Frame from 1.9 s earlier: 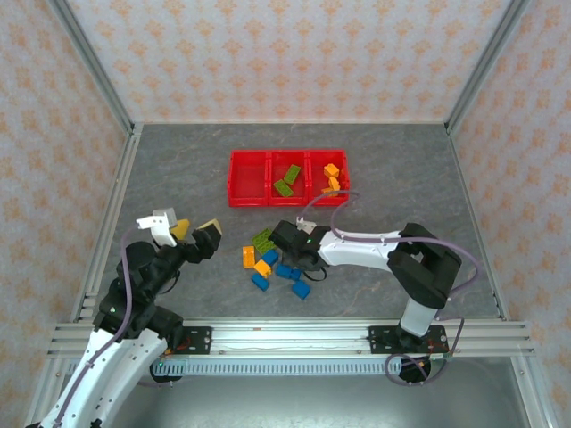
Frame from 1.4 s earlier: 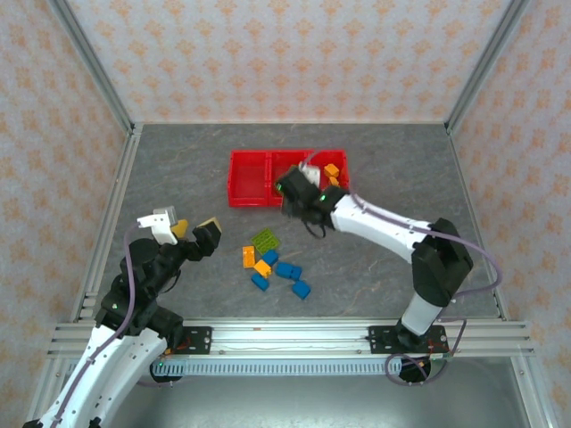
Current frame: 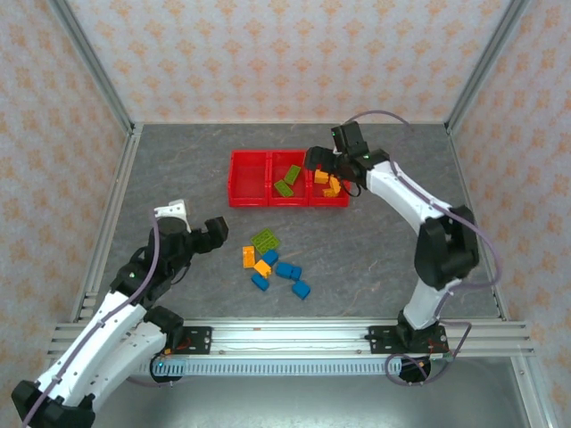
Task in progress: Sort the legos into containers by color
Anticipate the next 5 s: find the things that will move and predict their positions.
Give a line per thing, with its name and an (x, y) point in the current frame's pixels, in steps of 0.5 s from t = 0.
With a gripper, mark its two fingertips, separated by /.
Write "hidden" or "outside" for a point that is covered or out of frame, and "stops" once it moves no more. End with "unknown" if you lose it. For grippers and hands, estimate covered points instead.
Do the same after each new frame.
long orange brick: (249, 257) (249, 257) hidden hidden hidden hidden hidden (310, 166) hidden (323, 183) (323, 183)
robot's left gripper: (190, 228)/(220, 220) (219, 253)/(245, 247) (227, 257)/(252, 252) (233, 257)/(256, 255) (234, 255)/(251, 254) (233, 257)/(243, 256) (252, 227)/(261, 225) (314, 166)/(322, 165) (319, 167)/(341, 165) (294, 161)/(324, 158) (246, 213)/(273, 210)
robot's right gripper: (311, 162)/(340, 169) (326, 184)/(356, 189) (328, 189)/(356, 193) (327, 189)/(355, 194) (327, 190)/(354, 194) (326, 191)/(353, 195) (336, 183)/(366, 189) (357, 176)/(388, 185) (359, 182)/(391, 191) (343, 180)/(373, 186) (300, 233)/(329, 228)

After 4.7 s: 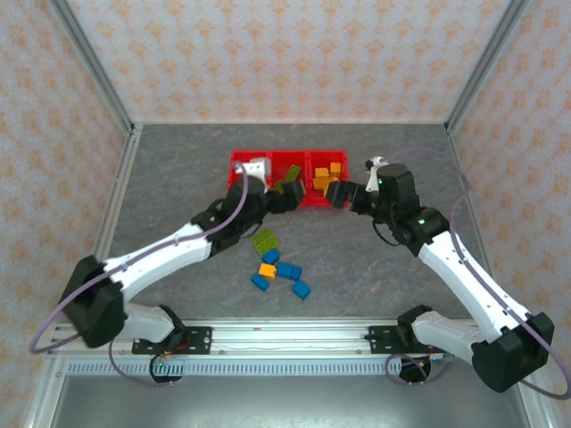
square blue brick: (301, 289) (301, 289) (301, 289) hidden hidden hidden hidden hidden (257, 190) stops
robot's left gripper: (270, 187)/(299, 183) (236, 223)/(264, 221) (197, 233)/(226, 228) (176, 236)/(203, 229) (174, 237)/(202, 227) (179, 238)/(209, 228) (179, 241)/(209, 230) (191, 247)/(222, 236) (208, 261)/(238, 251) (217, 262)/(247, 254) (196, 256)/(224, 243)
robot's right gripper: (331, 189)/(359, 193) (288, 269)/(317, 257) (296, 293)/(320, 279) (295, 295)/(310, 283) (290, 284)/(294, 281) (244, 168)/(251, 166) (238, 176)/(245, 174) (236, 174)/(256, 169) (247, 154)/(276, 152) (273, 173)/(303, 170) (295, 218)/(320, 211)

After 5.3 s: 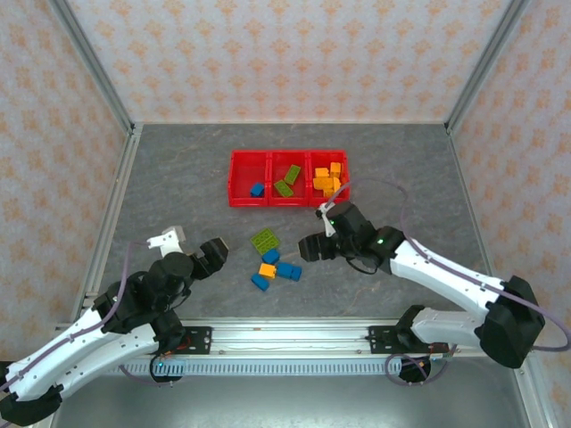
robot's left gripper: (195, 254)/(221, 242) (202, 257)/(230, 248) (195, 253)/(219, 244) (196, 253)/(221, 244) (197, 253)/(222, 244) (197, 253)/(222, 244) (197, 253)/(222, 244) (182, 252)/(202, 239) (179, 255)/(198, 240) (179, 255)/(198, 239) (186, 256)/(210, 240)
robot's right gripper: (303, 247)/(325, 240) (291, 261)/(310, 243) (304, 287)/(313, 263) (298, 288)/(306, 267) (295, 283)/(302, 266) (298, 271)/(299, 269) (302, 264)/(304, 260) (272, 194)/(276, 190) (235, 168)/(239, 165) (239, 170)/(251, 162) (231, 168)/(258, 156)

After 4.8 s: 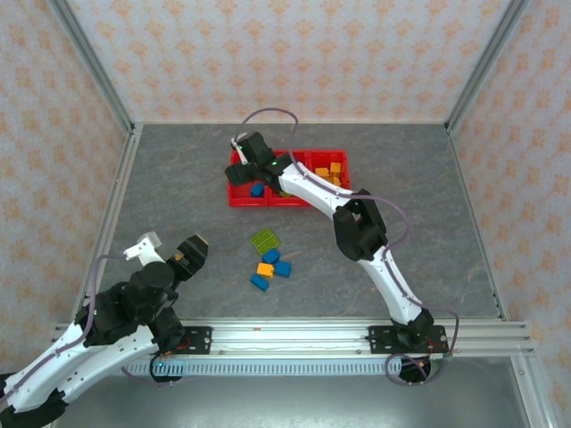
robot's left gripper: (180, 256)/(201, 239) (202, 256)/(228, 243) (236, 259)/(265, 254) (281, 262)/(309, 267) (281, 259)/(305, 265) (274, 256)/(296, 261) (274, 257)/(295, 262) (277, 262)/(297, 267) (279, 261)/(301, 268) stops
robot's right gripper: (233, 174)/(254, 162) (242, 137)/(275, 129) (295, 167)/(330, 161) (330, 173)/(367, 172) (328, 177)/(364, 175) (325, 179)/(361, 177) (325, 179)/(361, 177) (325, 180)/(361, 177) (324, 181)/(360, 178) (325, 183)/(361, 180) (329, 184)/(366, 181)

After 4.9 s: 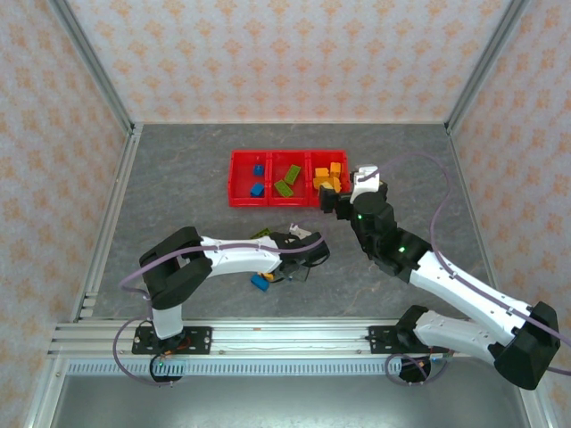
robot's left gripper: (283, 262)/(300, 268) (283, 261)/(297, 266) (278, 250)/(291, 252) (255, 180)/(268, 179) (245, 168)/(256, 167) (229, 163)/(258, 157) (224, 201)/(253, 192) (241, 248)/(272, 250) (244, 268)/(274, 276) (249, 277)/(271, 284) (254, 276)/(268, 282)
robot's right gripper: (328, 183)/(365, 180) (336, 183)/(373, 181) (338, 182)/(376, 181) (340, 182)/(377, 182) (353, 179)/(391, 181) (365, 176)/(404, 182) (361, 176)/(399, 180) (338, 184)/(375, 184) (339, 171)/(377, 172) stops

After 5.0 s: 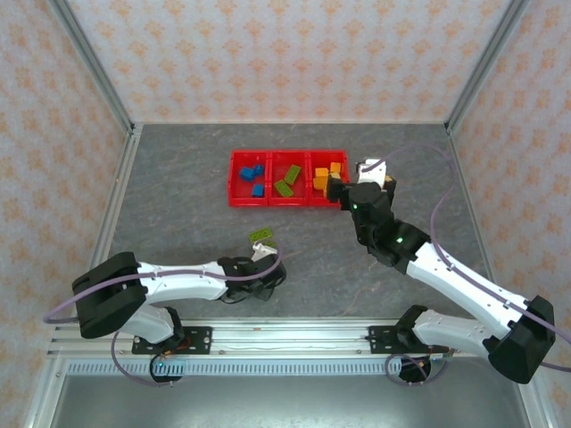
robot's left gripper: (254, 276)/(268, 282) (251, 249)/(266, 253) (220, 172)/(238, 171) (236, 166)/(251, 165) (238, 165)/(263, 163) (241, 200)/(271, 198) (233, 248)/(260, 240) (248, 231)/(272, 221) (254, 232)/(278, 224) (256, 231)/(275, 227) (267, 205)/(285, 201)
robot's right gripper: (339, 174)/(377, 176) (341, 174)/(379, 176) (342, 173)/(380, 176) (349, 179)/(386, 185) (347, 185)/(383, 191) (335, 189)/(370, 191) (327, 193)/(361, 194) (335, 199)/(369, 201) (338, 202)/(373, 203) (338, 201)/(373, 203) (343, 199)/(378, 202)

